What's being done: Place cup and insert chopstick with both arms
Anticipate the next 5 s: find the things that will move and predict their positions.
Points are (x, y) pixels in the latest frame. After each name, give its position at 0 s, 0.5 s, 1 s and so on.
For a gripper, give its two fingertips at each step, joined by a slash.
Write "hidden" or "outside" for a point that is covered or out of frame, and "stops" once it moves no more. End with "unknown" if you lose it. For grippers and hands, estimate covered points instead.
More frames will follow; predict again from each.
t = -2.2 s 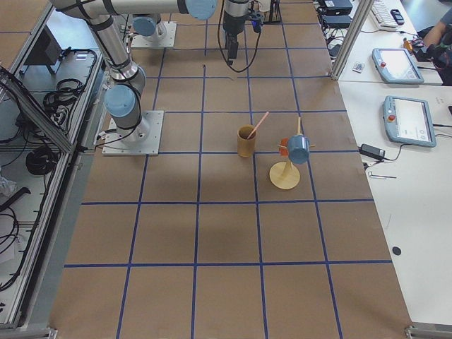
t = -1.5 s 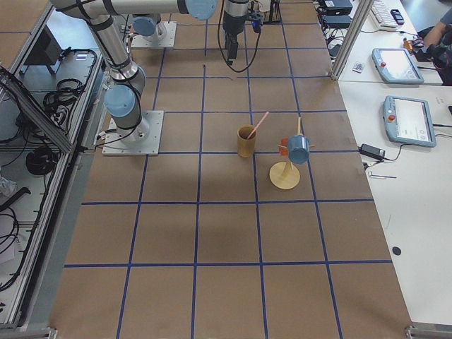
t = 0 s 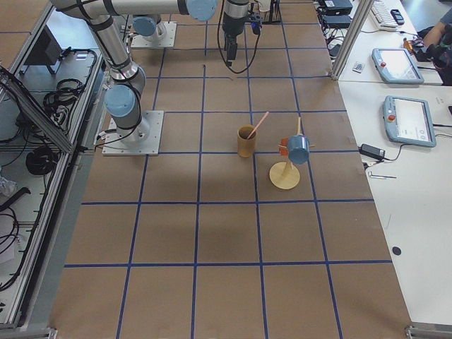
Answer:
pink chopstick: (255, 129) (255, 129) (255, 129) (255, 129) (255, 129) (255, 129) (255, 129) (255, 128) (254, 127) (254, 120) (258, 102)
light blue cup: (230, 36) (230, 36) hidden hidden hidden hidden (238, 37) hidden hidden (247, 68) (247, 68)
left gripper: outside outside outside (229, 24)/(229, 21) (233, 27)/(233, 24) (236, 30)/(236, 28) (239, 35)/(239, 33) (242, 43)/(242, 41) (245, 51)/(245, 49) (247, 60)/(247, 57) outside
right gripper: (229, 66)/(231, 60) (236, 70)/(238, 65) (250, 90)/(251, 84) (263, 113)/(265, 107) (265, 115)/(267, 110) (268, 117)/(269, 112) (269, 117)/(269, 113) (268, 115)/(269, 111) (267, 112)/(268, 109) (266, 102)/(267, 99) (270, 83)/(271, 81)

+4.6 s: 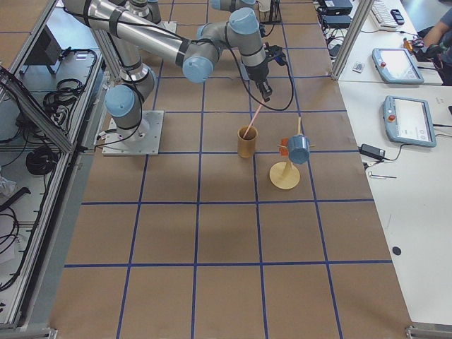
pink chopstick: (254, 118) (260, 97) (265, 77) (270, 57) (265, 49) (260, 43) (257, 46) (256, 50) (256, 54) (256, 57) (256, 59)
right gripper: (266, 100)/(267, 97) (271, 79)/(272, 76) (276, 59)/(276, 56) (281, 38)/(281, 35) (275, 31)/(275, 29) (269, 26)/(269, 23) (266, 29)/(266, 27) (264, 33)/(264, 30) (263, 36)/(262, 32) (261, 39)/(260, 34) (257, 46)/(257, 41)

